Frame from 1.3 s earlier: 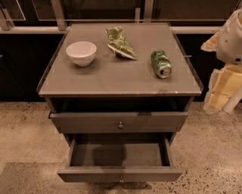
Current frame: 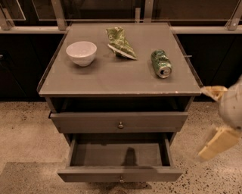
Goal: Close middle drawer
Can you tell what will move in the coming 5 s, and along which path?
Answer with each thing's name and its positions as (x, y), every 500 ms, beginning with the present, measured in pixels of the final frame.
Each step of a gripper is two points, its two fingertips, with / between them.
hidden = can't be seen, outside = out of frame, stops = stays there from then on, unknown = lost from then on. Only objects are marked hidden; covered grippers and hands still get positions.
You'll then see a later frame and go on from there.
gray wooden drawer: (120, 158) (120, 158) (120, 158) (120, 158) (120, 158) (120, 158) (120, 158) (120, 158) (120, 158) (120, 152) (120, 148)
robot gripper: (201, 90)/(199, 158) (184, 126)/(182, 176) (166, 162)/(166, 192) (161, 175)/(161, 192) (154, 183)/(156, 192) (156, 186)/(157, 192) (158, 187)/(158, 191) (159, 186)/(159, 189) (157, 180)/(158, 182) (151, 167)/(151, 170) (148, 161)/(148, 163)

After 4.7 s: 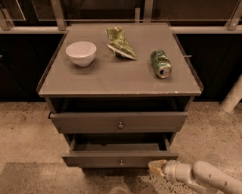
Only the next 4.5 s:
gray wooden drawer: (120, 149) (120, 147) (120, 145) (120, 143) stops
robot gripper: (149, 163)/(149, 166) (147, 160)/(147, 162) (146, 156)/(146, 158) (146, 152)/(146, 155) (146, 149)/(146, 152) (149, 151)/(149, 153) (158, 155)/(159, 158) (164, 156)/(164, 159) (169, 157)/(170, 160) (170, 153)/(163, 162)

